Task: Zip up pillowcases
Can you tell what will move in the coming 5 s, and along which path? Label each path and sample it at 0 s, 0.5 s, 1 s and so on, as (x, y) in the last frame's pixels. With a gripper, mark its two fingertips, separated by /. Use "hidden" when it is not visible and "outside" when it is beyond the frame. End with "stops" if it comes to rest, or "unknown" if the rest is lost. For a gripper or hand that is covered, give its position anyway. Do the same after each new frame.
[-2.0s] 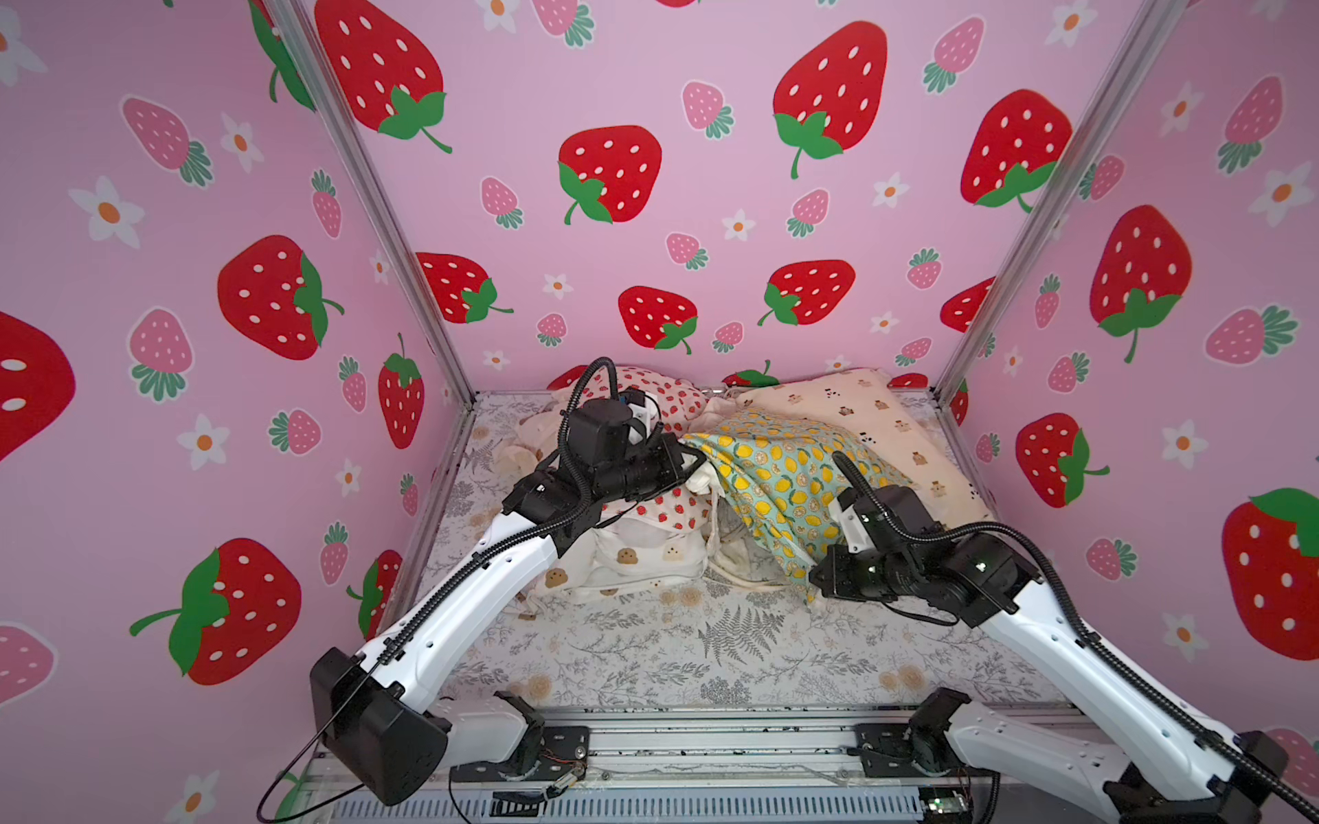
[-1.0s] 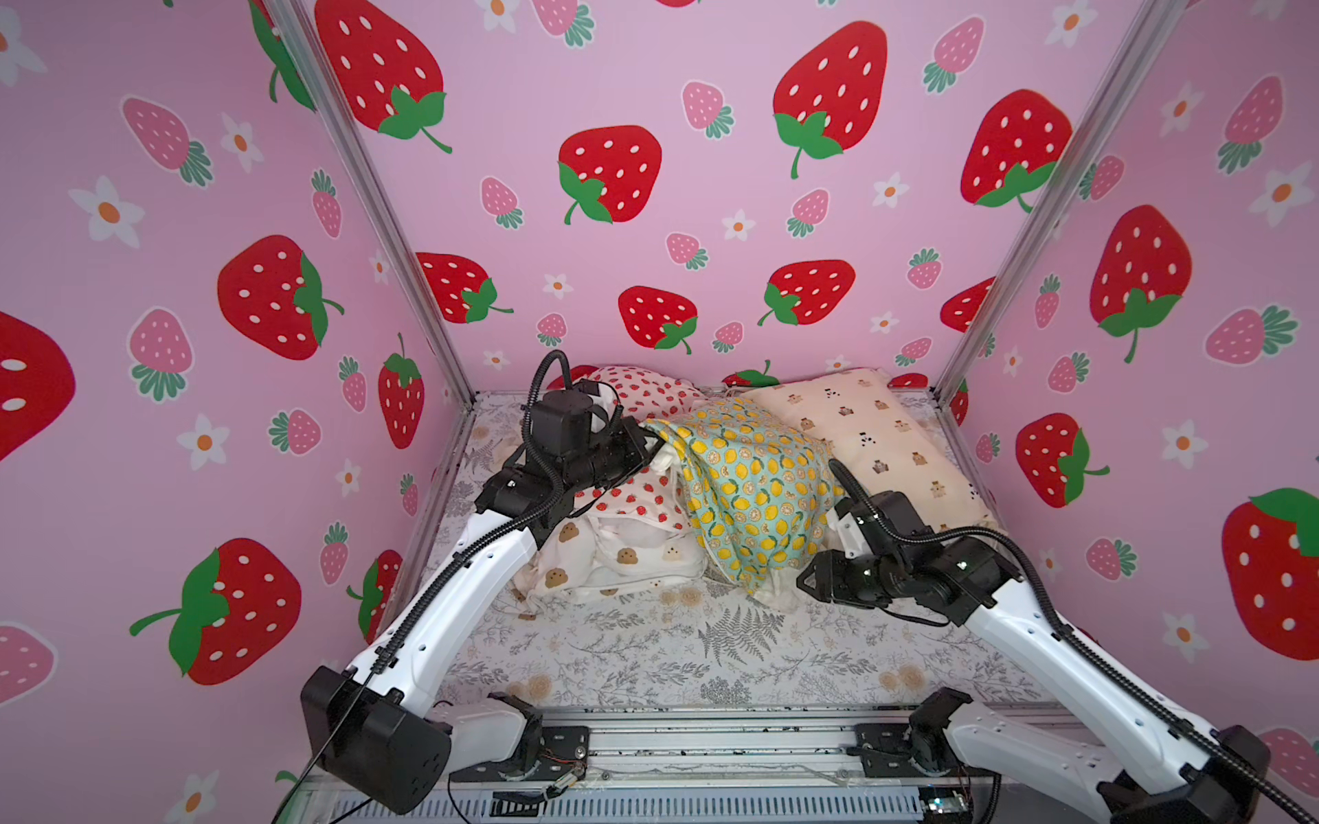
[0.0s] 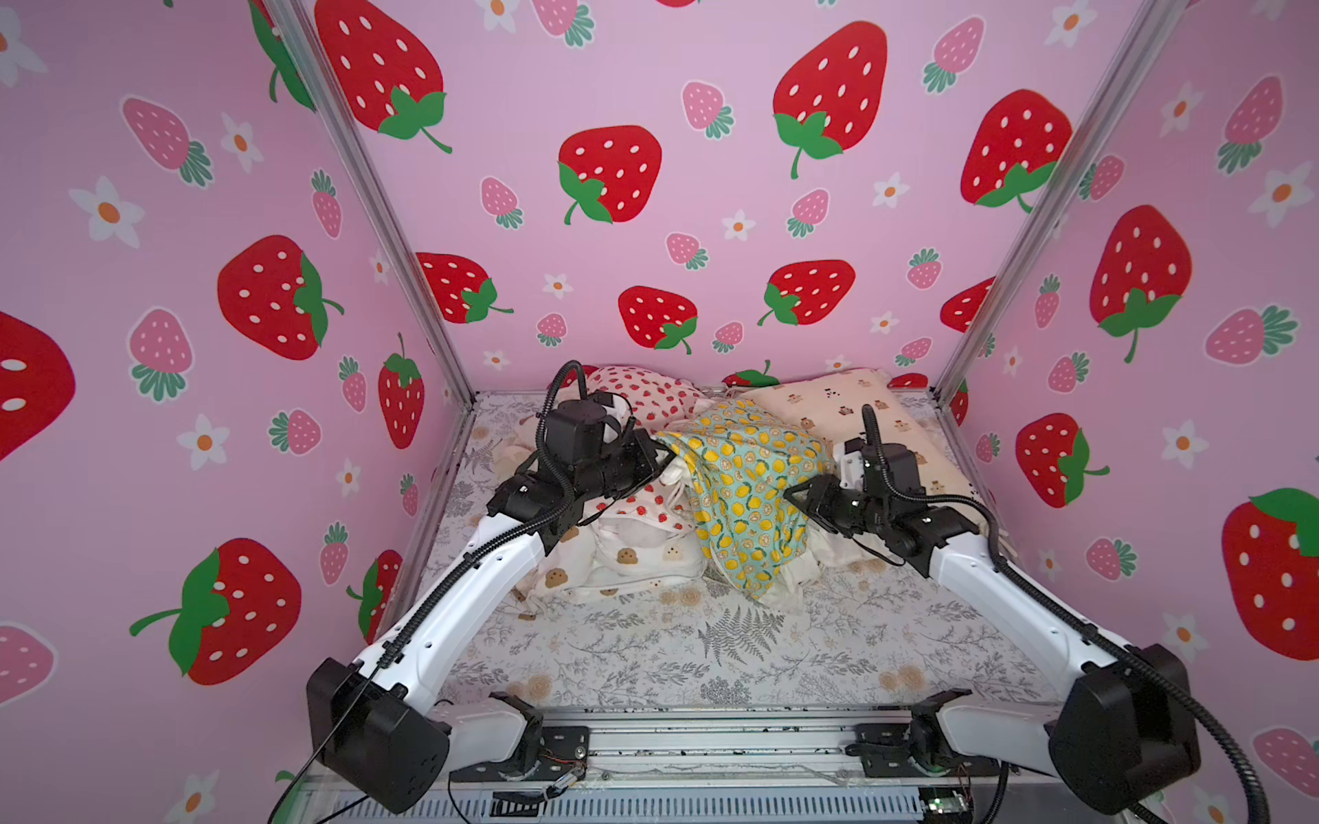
lemon-print pillow: (750, 492) (798, 472) (890, 478) (883, 501) (887, 511) stops
strawberry-print pillow: (629, 451) (629, 451) (629, 451) (629, 451) (629, 451) (629, 451) (629, 451) (629, 451) (630, 448) (632, 442) (667, 433)
left gripper: (674, 451)/(672, 457) (725, 435)/(723, 441) (822, 478)/(820, 486) (811, 502)/(803, 533) (742, 496)/(736, 535) (627, 484)/(633, 521) (578, 482)/(588, 511) (570, 470)/(579, 490) (569, 469)/(574, 480) (569, 466)/(572, 476) (609, 462)/(610, 471)
right gripper: (785, 490)/(789, 499) (855, 406)/(857, 414) (913, 418)/(911, 428) (895, 452)/(889, 482) (861, 462)/(857, 497) (758, 509)/(763, 542) (709, 504)/(709, 532) (709, 478)/(705, 504) (703, 465)/(699, 480) (709, 443)/(705, 455) (751, 401)/(747, 411)

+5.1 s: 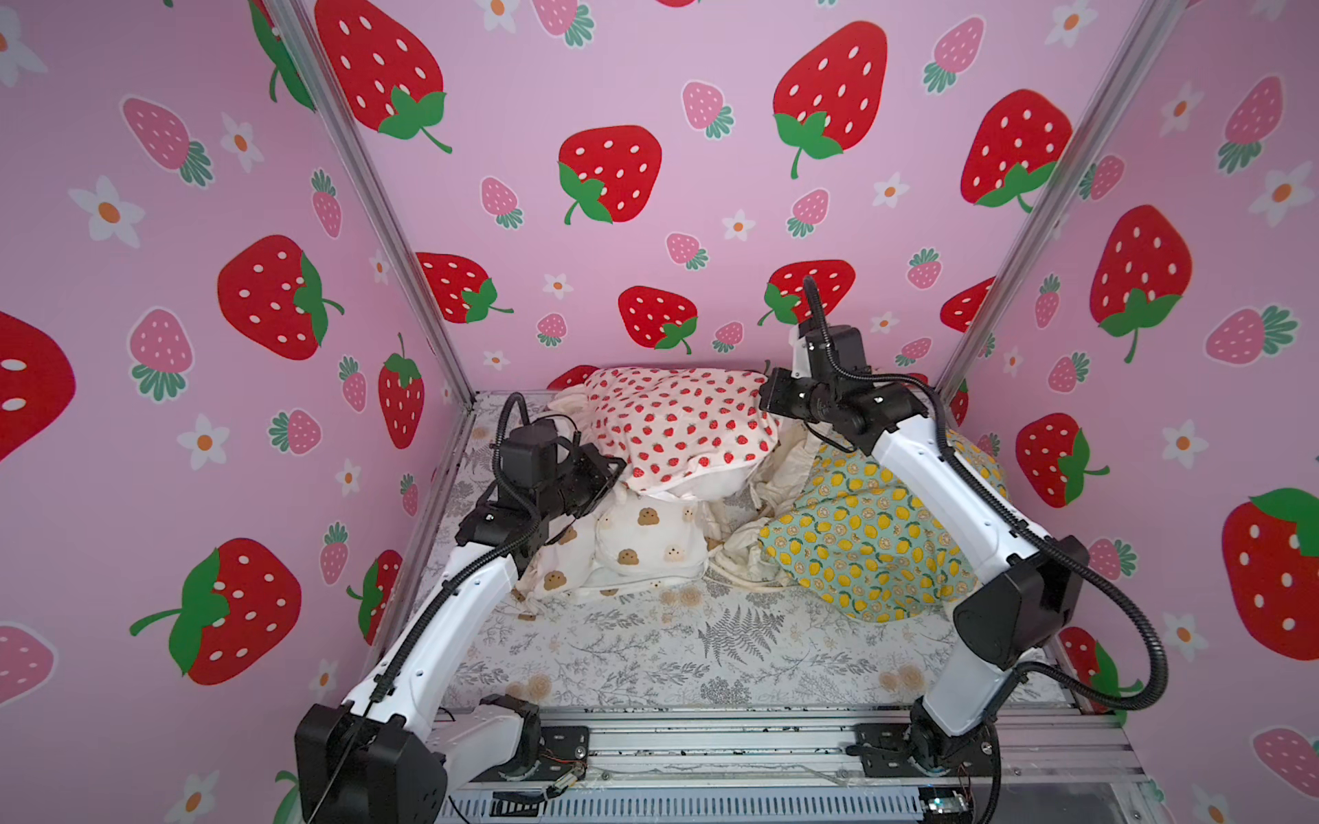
left gripper: (622, 461)/(622, 470) (633, 459)/(632, 467) (643, 456)/(641, 464) (644, 453)/(642, 462) (642, 451)/(640, 459) (641, 449)/(639, 457) (638, 443)/(636, 451) (634, 420)/(632, 428) (646, 406)/(642, 419) (667, 457)/(653, 489) (662, 509)/(649, 534)
right gripper: (765, 389)/(761, 400) (762, 450)/(764, 466) (759, 511)/(768, 533) (751, 527)/(762, 549) (743, 532)/(754, 553) (735, 534)/(746, 552) (736, 515)/(741, 525) (754, 457)/(756, 467) (794, 404)/(796, 412) (789, 422)/(791, 431) (787, 422)/(789, 431)

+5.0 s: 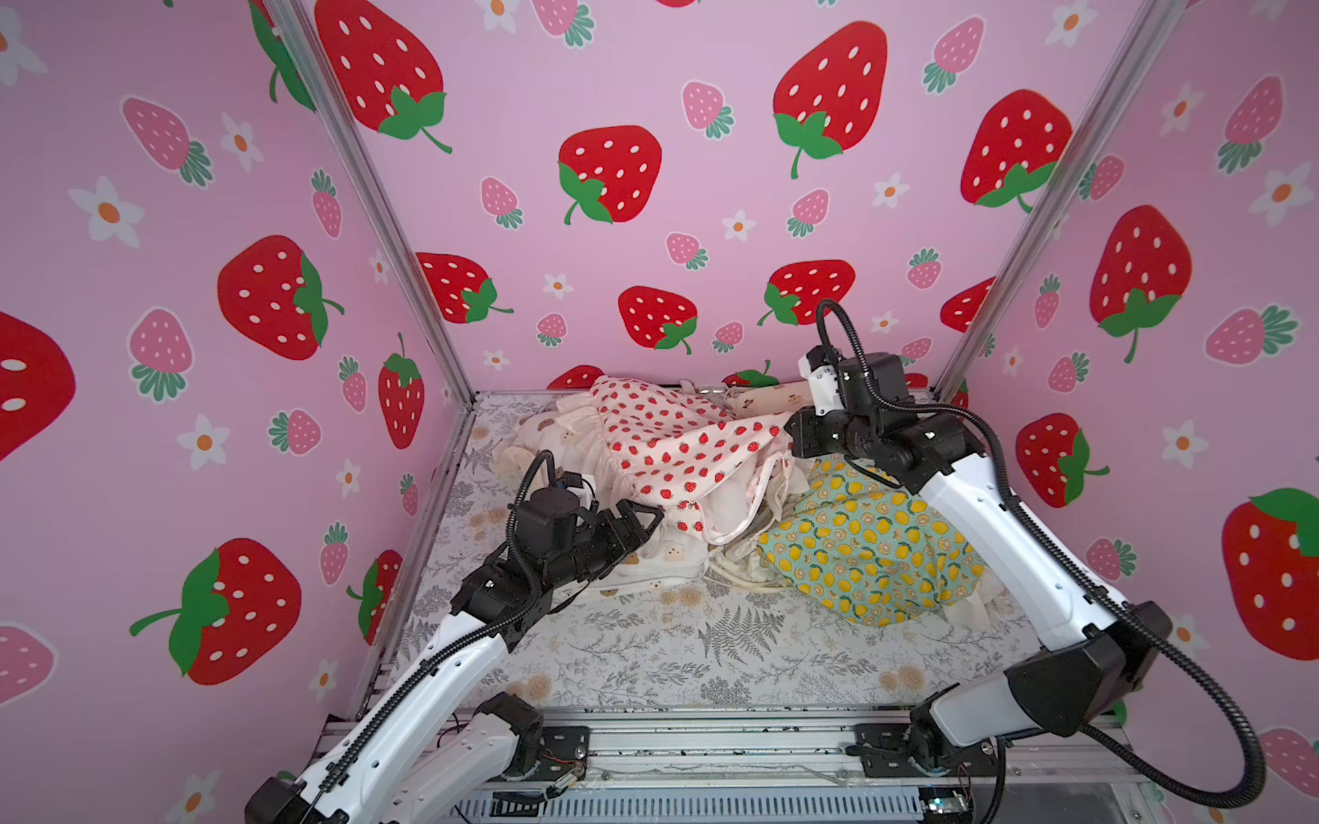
left gripper: (662, 509)/(649, 534) (678, 486)/(668, 517) (675, 475)/(668, 494) (672, 465)/(668, 473) stops
right gripper: (787, 422)/(789, 431) (789, 420)/(791, 428) (787, 437)/(789, 446) (784, 453)/(788, 465) (764, 465)/(775, 487) (701, 482)/(713, 501) (686, 488)/(696, 503) (687, 486)/(693, 496) (691, 483)/(695, 492) (693, 478)/(697, 486) (696, 470)/(699, 478)

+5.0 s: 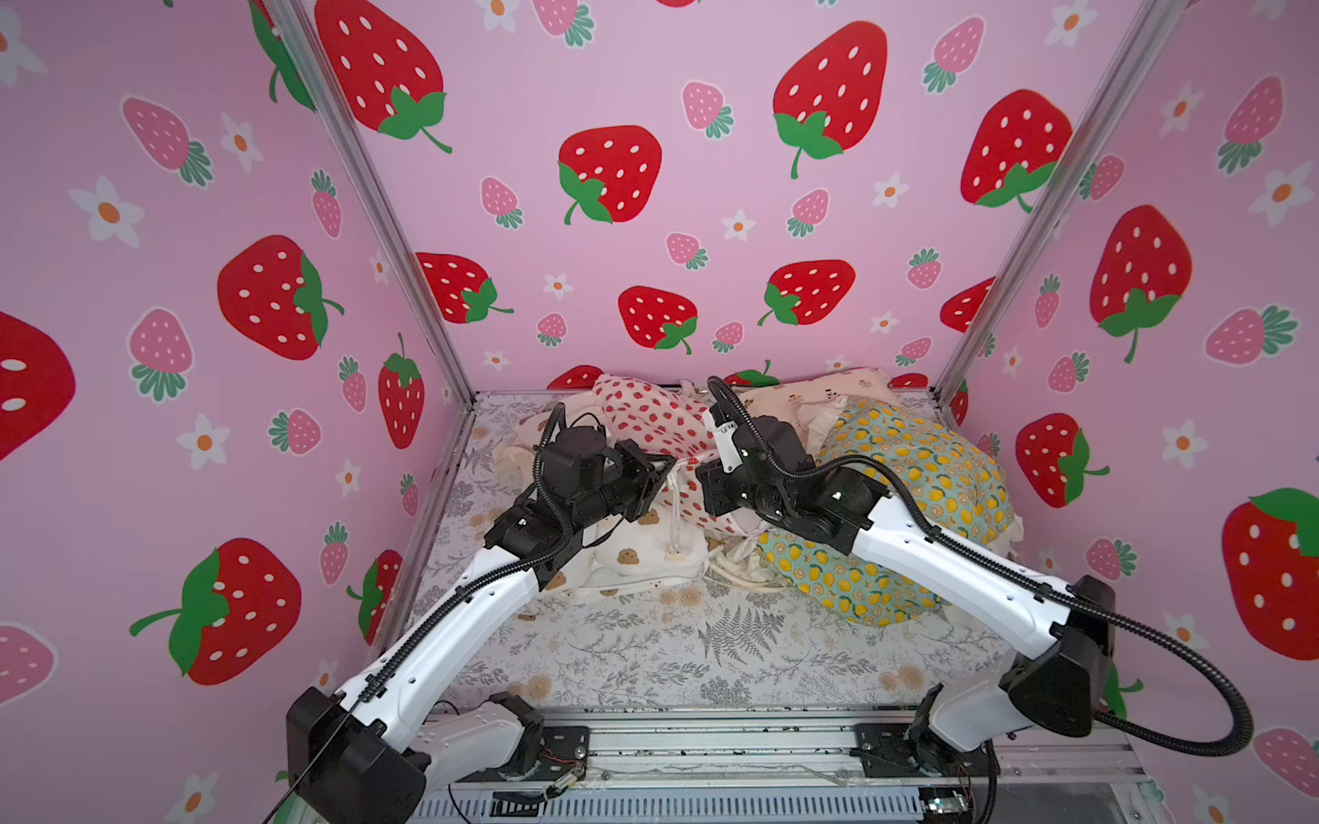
strawberry-print pillow: (682, 451) (680, 449) (672, 441) (662, 437) (657, 439) (657, 451) (657, 450) (655, 448) (661, 440) (724, 414) (807, 440)
left gripper: (674, 459)/(670, 468) (662, 454)/(658, 462) (635, 428)/(631, 437) (585, 414)/(581, 422) (571, 420)/(569, 428) (585, 422)/(581, 430) (585, 420)/(581, 428) (584, 421)/(582, 430) (598, 422)/(594, 430) (683, 417)/(680, 425) (777, 475)/(773, 486)
right gripper: (697, 470)/(699, 478) (693, 475)/(697, 484) (711, 482)/(715, 490) (740, 494)/(744, 501) (756, 499)/(758, 507) (731, 514)/(745, 536) (699, 532)/(716, 557) (694, 530)/(707, 551) (724, 485)/(728, 497) (793, 404)/(793, 414) (860, 435)/(860, 449)

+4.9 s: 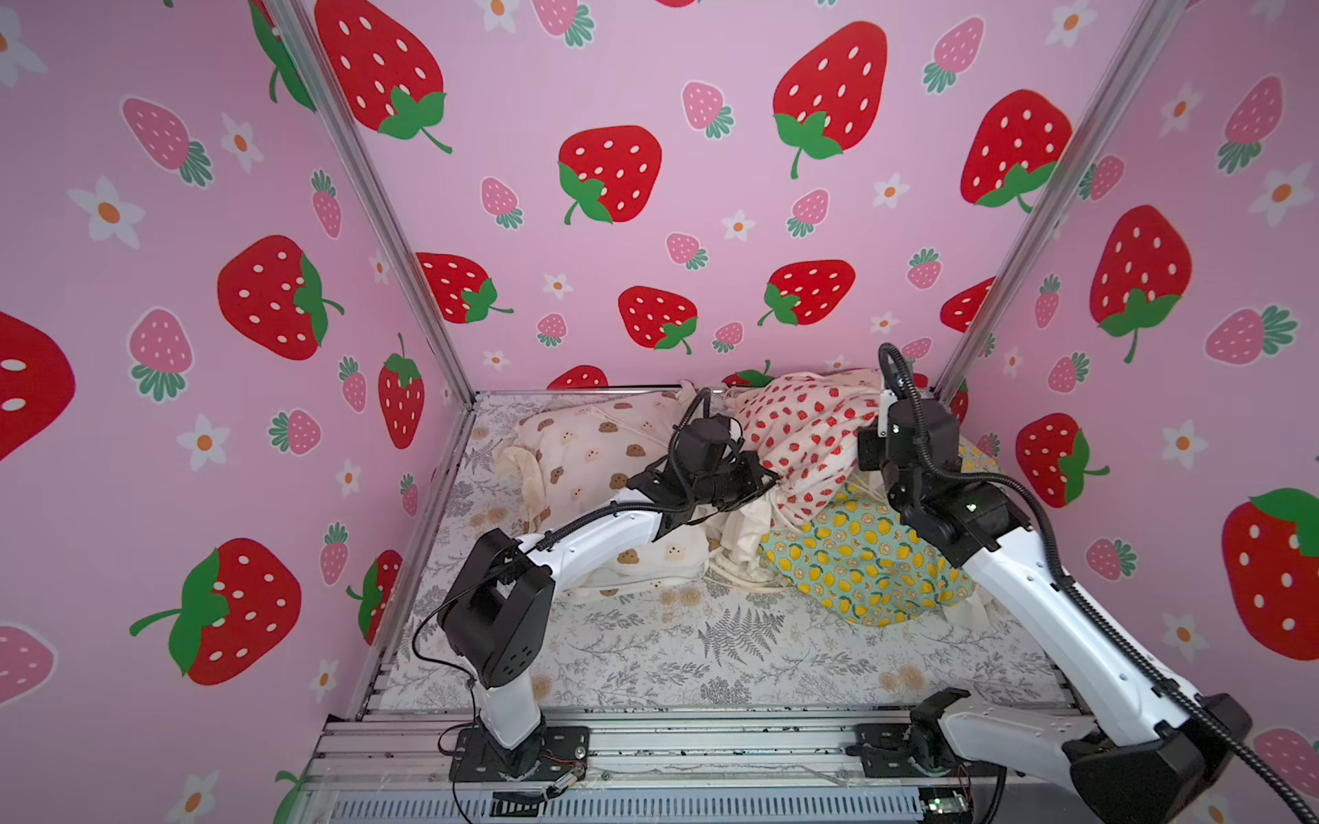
strawberry-print pillow: (808, 439) (804, 450) (803, 473) (807, 487) stops
left gripper: (779, 476)/(775, 484) (768, 470)/(758, 496) (688, 481)/(682, 516) (596, 499)/(605, 527) (556, 545)/(561, 568) (544, 571)/(548, 587) (538, 577)/(542, 587) (524, 575)/(528, 583) (503, 579)/(505, 587) stops
right gripper: (859, 431)/(859, 441) (861, 467)/(863, 499) (832, 481)/(834, 517) (752, 504)/(759, 543) (686, 514)/(695, 551) (668, 517)/(676, 552) (668, 521)/(676, 554) (637, 511)/(643, 542) (626, 512)/(630, 544) (646, 519)/(650, 549) (649, 511)/(652, 535)

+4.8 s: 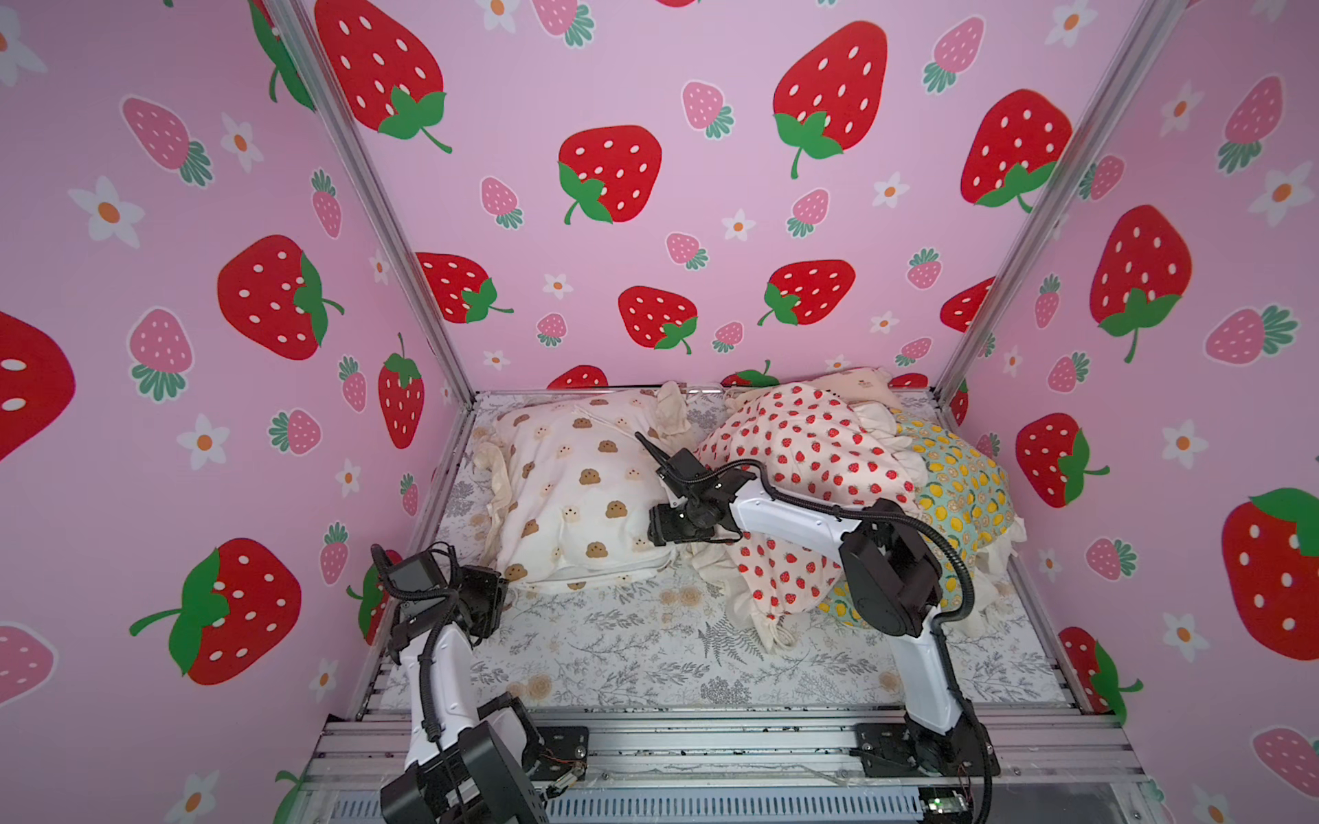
cream bear-print pillow: (585, 490) (583, 486) (572, 478) (600, 475) (631, 472) stops
left gripper: (505, 579)/(507, 587) (505, 573)/(507, 581) (501, 553)/(503, 562) (537, 539)/(537, 547) (577, 524)/(575, 532) stops
right gripper: (651, 515)/(653, 542) (646, 505)/(649, 524) (634, 464)/(638, 481) (672, 465)/(677, 483) (714, 469)/(720, 488) (656, 501)/(668, 520) (608, 525)/(623, 541) (594, 531)/(605, 542) (588, 535)/(595, 542) stops

